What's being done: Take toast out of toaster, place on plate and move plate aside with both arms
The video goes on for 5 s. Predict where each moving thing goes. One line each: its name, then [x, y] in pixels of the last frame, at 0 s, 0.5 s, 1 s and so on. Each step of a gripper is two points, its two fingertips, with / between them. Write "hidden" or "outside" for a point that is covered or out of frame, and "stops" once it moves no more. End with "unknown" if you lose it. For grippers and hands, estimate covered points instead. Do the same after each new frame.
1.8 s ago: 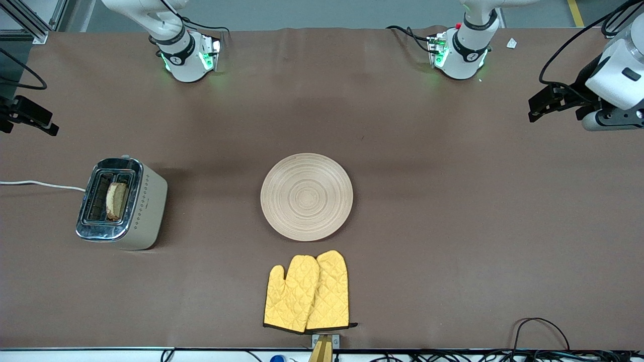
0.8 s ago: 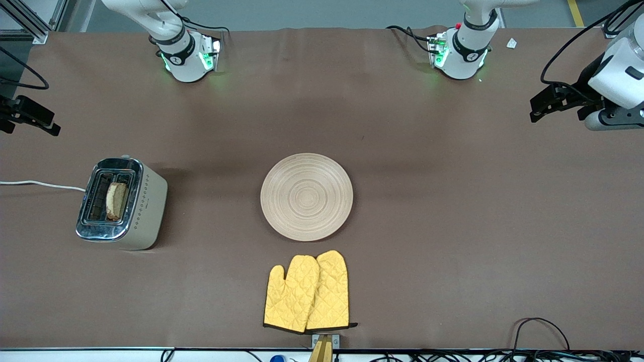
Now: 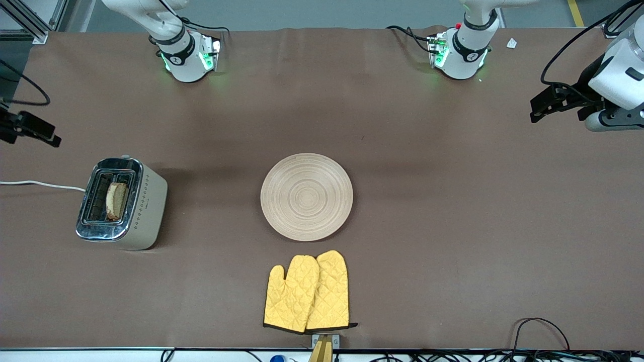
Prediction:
slice of toast: [118, 201] [118, 201] [118, 201] [115, 200] [141, 183] [227, 190] [280, 196] [313, 200] [302, 200] stops
robot's left gripper: [534, 119]/[577, 117] [533, 119]/[577, 117] [533, 120]/[576, 118] [533, 120]/[576, 118] [533, 120]/[576, 118] [534, 120]/[577, 118] [532, 123]/[575, 121] [532, 126]/[574, 124] [532, 126]/[574, 124] [516, 133]/[555, 133] [465, 171]/[494, 177]
robot's right gripper: [17, 140]/[57, 143] [70, 181]/[103, 184] [102, 200]/[124, 201] [109, 197]/[113, 197] [128, 176]/[132, 176] [215, 183]/[218, 183] [289, 193]/[291, 193] [300, 196]/[307, 197] [235, 198]/[259, 201] [130, 199]/[161, 205] [67, 173]/[103, 176]

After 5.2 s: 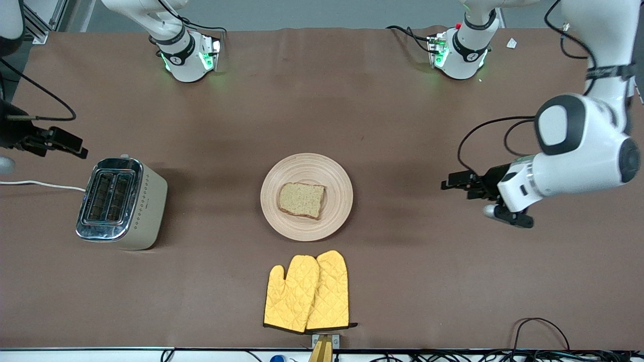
slice of toast: [302, 200] [302, 200] [302, 200] [302, 200] [302, 200] [304, 207] [329, 229] [389, 233] [434, 233] [451, 233] [458, 231]
round wooden plate: [307, 197] [307, 197] [307, 197] [307, 197] [307, 197] [309, 204] [335, 226] [396, 230] [441, 230] [458, 230] [465, 228]
robot's left gripper: [444, 185]/[468, 194] [395, 198]/[412, 209] [364, 200]/[373, 208] [350, 198]/[356, 203] [342, 196]/[345, 199] [346, 203]/[347, 204] [376, 224]/[377, 225] [438, 227]/[438, 228] [485, 224]/[485, 224] [505, 220]/[505, 220] [508, 222]/[509, 223]
robot's right gripper: [47, 154]/[85, 156] [37, 138]/[77, 140] [27, 138]/[68, 140] [16, 137]/[57, 139] [19, 138]/[61, 139] [21, 137]/[62, 138] [21, 137]/[62, 138] [25, 133]/[66, 134] stops

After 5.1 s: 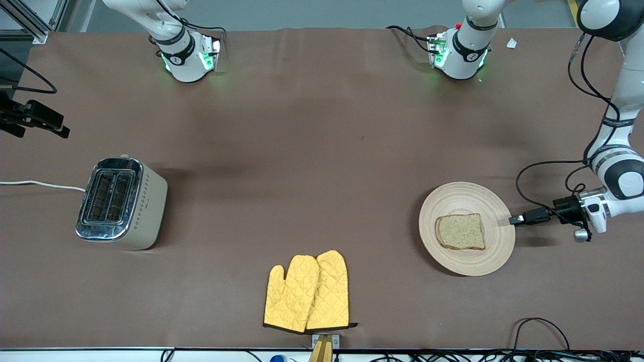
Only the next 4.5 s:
robot's left gripper: [512, 222]/[514, 224] [533, 225]/[546, 230] [531, 211]/[556, 213] [512, 179]/[547, 179] [526, 146]/[568, 143] [534, 124]/[576, 121] [522, 116]/[566, 114] [531, 115]/[574, 113] [534, 115]/[578, 112] unknown

